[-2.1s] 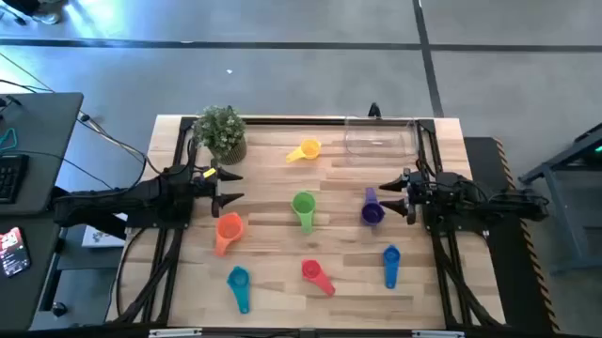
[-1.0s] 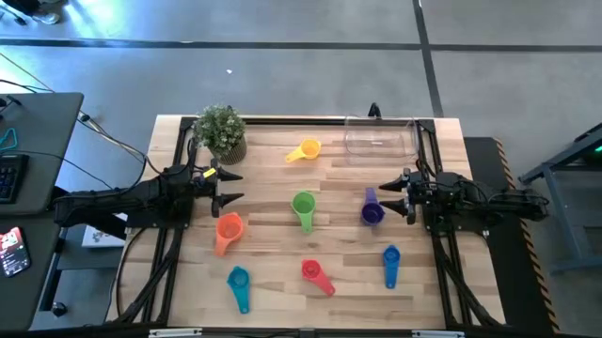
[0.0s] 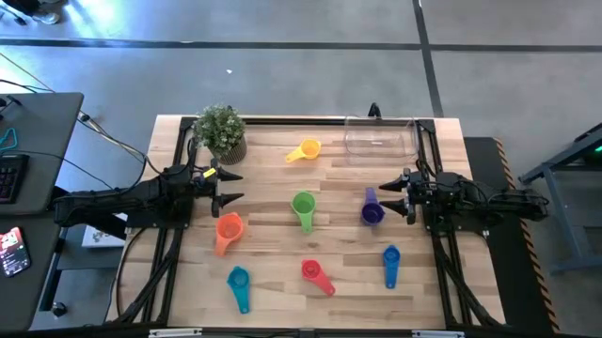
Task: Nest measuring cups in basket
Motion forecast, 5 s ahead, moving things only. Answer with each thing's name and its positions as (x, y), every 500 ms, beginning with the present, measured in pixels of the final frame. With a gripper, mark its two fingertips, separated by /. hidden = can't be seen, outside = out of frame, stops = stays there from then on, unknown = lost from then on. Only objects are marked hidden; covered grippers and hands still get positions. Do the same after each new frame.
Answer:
robot's left gripper: (243, 179)/(244, 195) (243, 179)/(244, 195) (243, 179)/(244, 195) (243, 179)/(244, 194) (239, 168)/(242, 181) (243, 156)/(248, 167) (262, 158)/(269, 169) (282, 170)/(291, 179) (289, 179)/(299, 188) (292, 187)/(301, 196) (291, 192)/(300, 201)

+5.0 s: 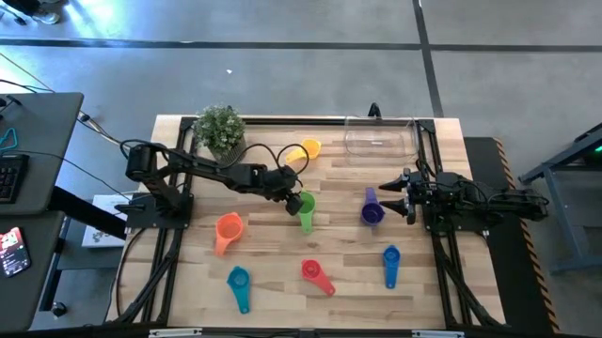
green measuring cup: (304, 209) (304, 209) (303, 209) (298, 211) (286, 220) (255, 223) (231, 227) stops
robot's left gripper: (291, 192)/(300, 201) (291, 193)/(300, 203) (294, 194)/(298, 199) (296, 199)/(296, 199) (284, 206)/(284, 206) (252, 203)/(252, 203) (229, 211)/(230, 211) (224, 212)/(224, 212) (227, 212)/(227, 212) stops

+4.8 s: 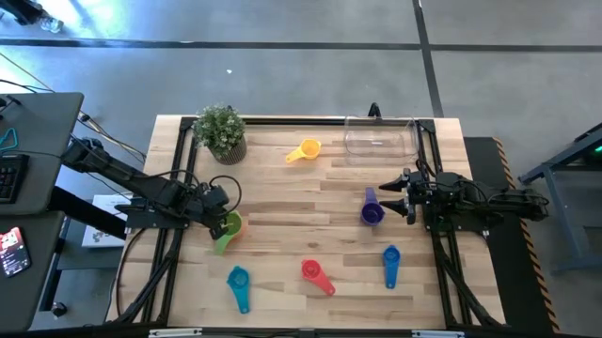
robot's left gripper: (226, 211)/(228, 214) (232, 206)/(235, 212) (250, 197)/(251, 204) (260, 193)/(260, 200) (264, 177)/(265, 184) (263, 158)/(265, 164) (262, 154)/(264, 159) (262, 154)/(264, 159) (262, 157)/(264, 163) stops
robot's right gripper: (379, 202)/(379, 188) (379, 202)/(379, 188) (379, 202)/(379, 188) (379, 202)/(379, 188) (379, 201)/(379, 187) (378, 197)/(379, 184) (389, 172)/(386, 165) (430, 150)/(418, 141) (397, 164)/(403, 163) (376, 191)/(389, 188) (376, 205)/(391, 198)

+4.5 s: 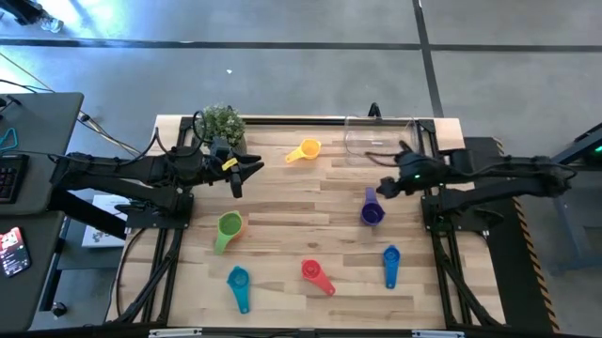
purple measuring cup: (373, 208) (373, 208) (373, 208) (373, 208) (370, 208) (354, 204) (335, 201) (319, 200) (308, 204) (311, 209) (311, 209)
robot's left gripper: (261, 158)/(264, 163) (261, 159)/(264, 164) (261, 159)/(264, 164) (261, 159)/(264, 164) (261, 159)/(264, 164) (260, 163)/(263, 169) (262, 171)/(264, 177) stops
robot's right gripper: (376, 191)/(389, 188) (376, 205)/(391, 198) (376, 213)/(391, 205) (375, 216)/(390, 208) (378, 215)/(382, 213) (362, 208)/(362, 208) (335, 183)/(336, 183) (311, 178)/(311, 178) (317, 204)/(317, 204) (320, 209)/(320, 208) (321, 208)/(321, 207)

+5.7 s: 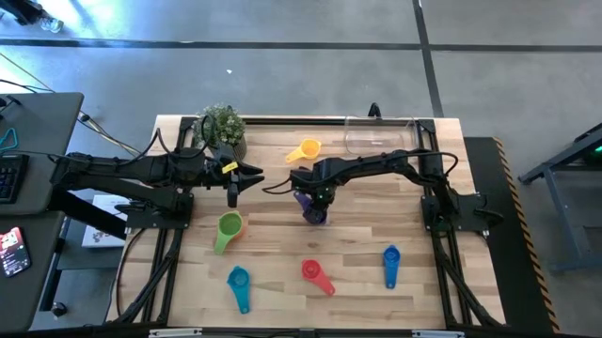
robot's left gripper: (263, 171)/(264, 177) (263, 171)/(264, 178) (263, 175)/(264, 181) (264, 175)/(264, 182) (279, 168)/(280, 176) (301, 168)/(301, 176) (311, 195)/(309, 202) (311, 213)/(308, 219) (311, 216)/(308, 223) (310, 216)/(307, 222) (309, 214)/(308, 216)
robot's right gripper: (320, 208)/(321, 206) (320, 209)/(322, 205) (322, 209)/(326, 205) (322, 198)/(326, 195) (339, 164)/(344, 162) (349, 154)/(354, 152) (353, 157)/(358, 154) stops

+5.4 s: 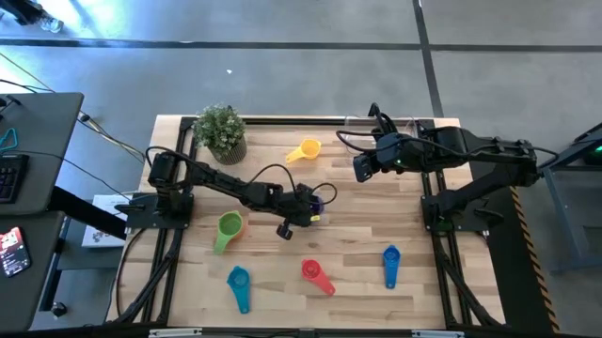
purple measuring cup: (311, 203) (303, 199) (286, 197) (264, 202) (241, 215) (229, 221) (216, 218) (220, 226) (223, 231) stops
robot's left gripper: (308, 215)/(308, 216) (308, 215)/(308, 215) (294, 211)/(294, 211) (280, 205)/(280, 205) (257, 209)/(257, 209) (244, 216)/(244, 216) (229, 210)/(229, 210) (239, 220)/(239, 220) stops

